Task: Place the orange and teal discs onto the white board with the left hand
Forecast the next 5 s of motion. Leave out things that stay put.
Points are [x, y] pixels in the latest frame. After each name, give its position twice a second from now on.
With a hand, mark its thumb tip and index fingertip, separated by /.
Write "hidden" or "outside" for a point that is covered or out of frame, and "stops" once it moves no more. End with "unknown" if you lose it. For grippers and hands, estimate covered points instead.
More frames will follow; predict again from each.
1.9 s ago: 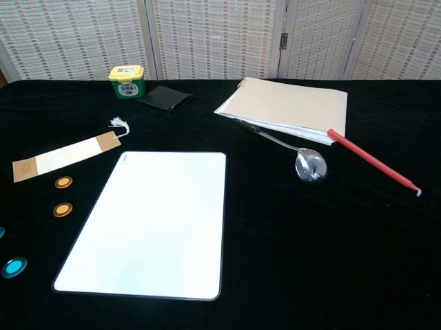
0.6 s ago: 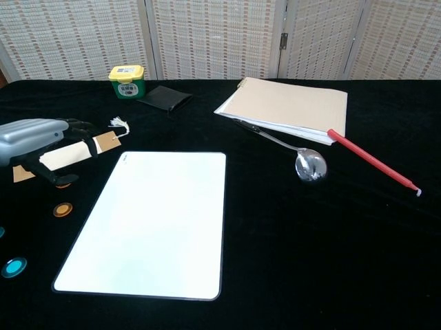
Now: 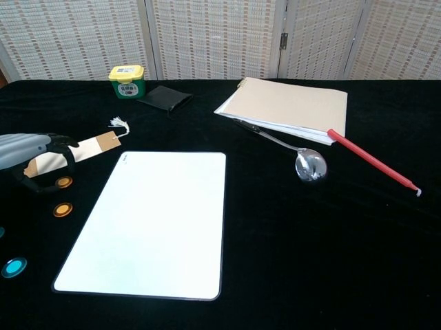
orange disc: [63, 182] [64, 182] [61, 181] [67, 177] [95, 172] [133, 175] [139, 183] stops
orange disc: [63, 210] [63, 210] [63, 210] [63, 210] [63, 210] [63, 210] [63, 210] [63, 210] [63, 210] [64, 207] [92, 190]
left robot hand: [58, 188]/[72, 172] [63, 189]/[73, 177] [62, 189]/[69, 176] [68, 186]/[75, 173] [96, 182]/[104, 169] [122, 182]/[136, 164] [88, 197]/[108, 174] [57, 216]/[74, 197] [61, 218]/[74, 202] [65, 216]/[74, 202] [92, 200]/[102, 186]

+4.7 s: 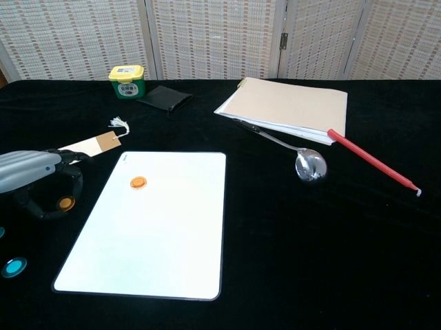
orange disc: [65, 204] [109, 181] [121, 176] [154, 172] [173, 183] [176, 186] stops
teal disc: [0, 233] [0, 233] [0, 233] [0, 233] [0, 233] [0, 233] [0, 233] [0, 233] [0, 233] [0, 233] [21, 215]
left robot hand: [66, 214]/[76, 199] [110, 191]/[119, 177] [122, 185]/[131, 172] [154, 182]/[163, 170] [171, 185]/[191, 158] [112, 168]/[127, 149] [39, 206]/[55, 184] [14, 230]/[25, 207] [0, 245]/[6, 223] [0, 245]/[4, 228] [20, 226]/[30, 210]

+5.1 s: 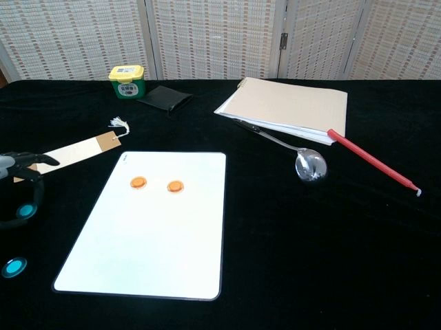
teal disc: [26, 211] [100, 202] [122, 214] [128, 221] stops
teal disc: [14, 267] [14, 267] [14, 267] [14, 267] [14, 267] [14, 267] [14, 267] [14, 267] [16, 267] [53, 219] [138, 205]
left robot hand: [25, 221]/[37, 206] [99, 213]/[112, 197] [119, 223]/[134, 205] [111, 222]/[136, 195] [56, 227]/[80, 203] [11, 262]/[37, 235] [1, 279]/[26, 254] [7, 280]/[27, 259] [11, 280]/[28, 260] [49, 230]/[65, 212] [134, 216]/[148, 200]

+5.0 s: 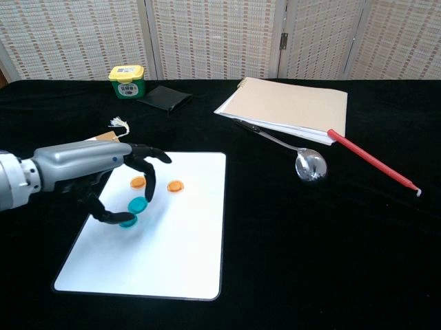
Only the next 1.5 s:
teal disc: [138, 205] [172, 217] [170, 219] [171, 223]
left robot hand: [134, 216]/[148, 200] [167, 228]/[181, 212] [165, 228]/[179, 214] [152, 192]/[181, 159]

